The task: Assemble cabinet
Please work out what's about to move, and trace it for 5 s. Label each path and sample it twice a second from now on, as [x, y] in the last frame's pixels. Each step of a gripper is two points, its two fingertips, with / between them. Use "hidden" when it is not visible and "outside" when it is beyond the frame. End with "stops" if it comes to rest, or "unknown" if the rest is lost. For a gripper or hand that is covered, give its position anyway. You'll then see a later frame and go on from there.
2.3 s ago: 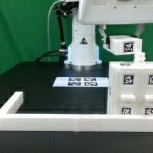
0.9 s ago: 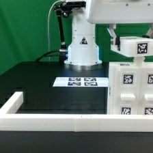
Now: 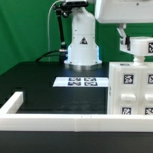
white cabinet top block: [142, 46] [140, 50] [139, 53] [141, 53] [141, 53] [140, 52] [140, 52] [141, 51] [140, 53] stops
gripper: [128, 44]/[152, 43] [126, 48]/[150, 47] [125, 50]/[150, 49] [126, 50]/[151, 50] [126, 50]/[151, 50] [127, 49]/outside [132, 49]/[152, 52] [139, 48]/[149, 52] [142, 49]/[148, 54] [145, 40]/outside [142, 39]/outside

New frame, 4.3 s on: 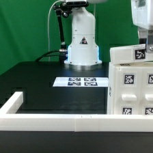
gripper: [143, 45]/[151, 49] [146, 39]/outside [137, 39]/outside [133, 40]/outside [134, 42]/outside [136, 42]/outside [143, 44]/[151, 40] [145, 47]/[138, 42] [142, 49]/[137, 44] [141, 48]/[138, 45] [136, 48]/[142, 45]

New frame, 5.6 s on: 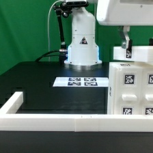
gripper: [129, 47]/[151, 47] [127, 47]/outside [128, 47]/outside [134, 46]/outside [139, 46]/[149, 48] [138, 45]/outside [138, 44]/outside [133, 44]/outside [131, 44]/outside [135, 43]/outside [139, 44]/[148, 42]

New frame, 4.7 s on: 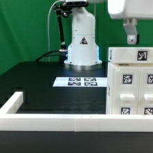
white cabinet top block: [138, 55] [138, 55] [138, 55] [138, 55] [138, 55] [137, 55] [138, 56] [140, 57] [140, 57] [141, 56] [144, 55]
white cabinet body with doors: [136, 93] [136, 93] [136, 93] [136, 93] [136, 94] [136, 94] [136, 93] [137, 93] [137, 93] [138, 92] [139, 91]
gripper: [136, 43]/outside [146, 44]/[147, 43] [149, 48]/[132, 45] [142, 52]/[128, 48] [139, 52]/[130, 49] [133, 52]/[134, 50] [126, 51]/[143, 51] [126, 50]/[152, 52] [132, 50]/outside [139, 51]/outside [148, 50]/outside

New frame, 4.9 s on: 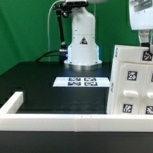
white cabinet top block: [143, 55] [146, 55] [135, 57] stops
white cabinet body with doors: [139, 91] [140, 91] [133, 93] stops
gripper: [145, 50]/outside [151, 50]/[152, 53] [151, 50]/outside outside [142, 44]/outside [137, 46]/outside [142, 46]/outside [146, 47]/[152, 45] [146, 49]/[137, 47] [142, 48]/[133, 46] [139, 50]/[131, 47]

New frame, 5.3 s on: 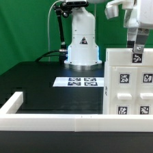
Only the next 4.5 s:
white cabinet top block: [134, 57] [133, 57] [133, 58] [135, 58] [136, 58] [137, 58] [138, 57] [141, 56] [139, 56] [135, 57]
white cabinet body with doors: [133, 93] [132, 93] [132, 93] [132, 93] [134, 93] [136, 92] [137, 92] [136, 90] [135, 91] [132, 92]
gripper: [137, 52]/[130, 49] [135, 52]/[130, 50] [128, 51]/[136, 50] [122, 50]/[146, 51] [123, 50]/[150, 52] [130, 50]/[152, 52] [138, 49]/[146, 52] [144, 48]/[144, 51] [146, 47]/[147, 51] [146, 48]/[148, 52]

